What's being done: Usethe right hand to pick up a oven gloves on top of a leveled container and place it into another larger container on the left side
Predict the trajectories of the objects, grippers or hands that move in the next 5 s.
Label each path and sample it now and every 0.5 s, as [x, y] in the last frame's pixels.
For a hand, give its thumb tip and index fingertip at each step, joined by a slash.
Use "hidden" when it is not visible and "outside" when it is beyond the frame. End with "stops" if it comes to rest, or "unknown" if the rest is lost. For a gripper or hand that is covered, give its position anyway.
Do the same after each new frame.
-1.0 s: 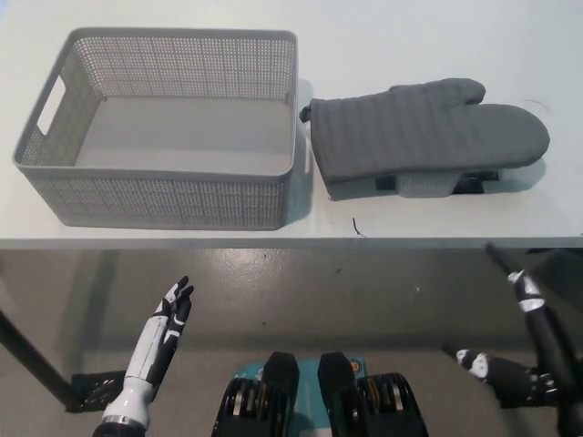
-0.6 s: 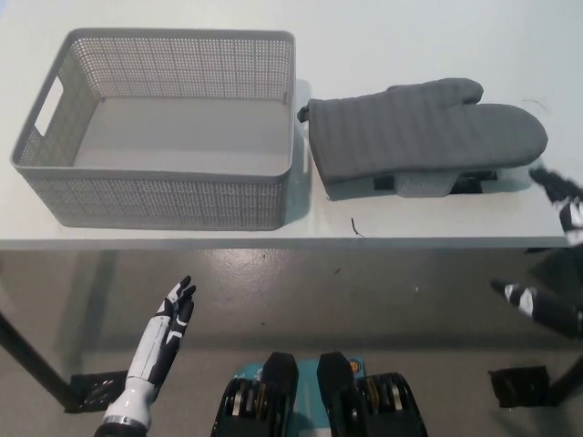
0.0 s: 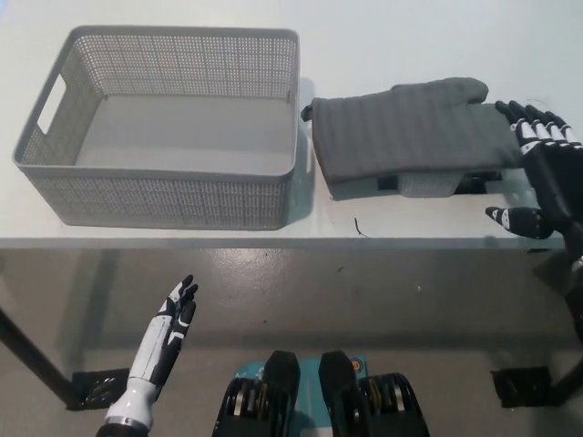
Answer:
gray oven mitt: [422, 133] [422, 133] [422, 133] [423, 130] [423, 131] [432, 111] [436, 90] hidden hidden [244, 1] [135, 32]
left robot hand: [193, 302]/[191, 276] [198, 304]/[196, 277] [201, 307]/[199, 279] stops
right robot hand: [486, 211]/[497, 104] [478, 218]/[483, 120] [458, 202]/[463, 105] [462, 207]/[462, 115] [469, 192]/[467, 105] [481, 175]/[478, 120] [478, 161]/[476, 112] outside outside [276, 24]/[264, 0] [216, 65]/[188, 0]

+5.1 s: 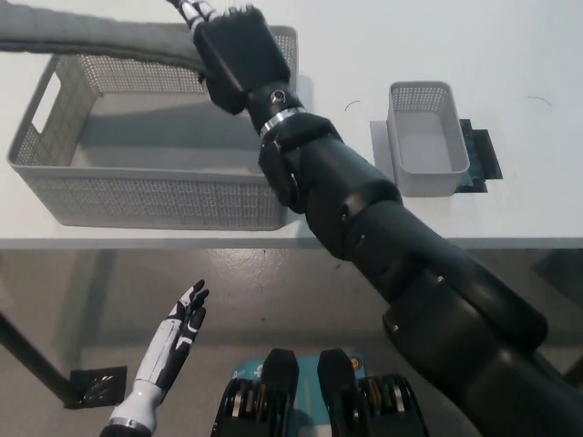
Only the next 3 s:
gray oven mitt: [108, 39] [173, 134] [184, 129] stops
right robot hand: [200, 76]/[169, 0] [243, 109]/[236, 17] [238, 4]/[269, 0] outside [500, 88]/[561, 46] [497, 253]/[561, 168] [456, 340]/[527, 250]

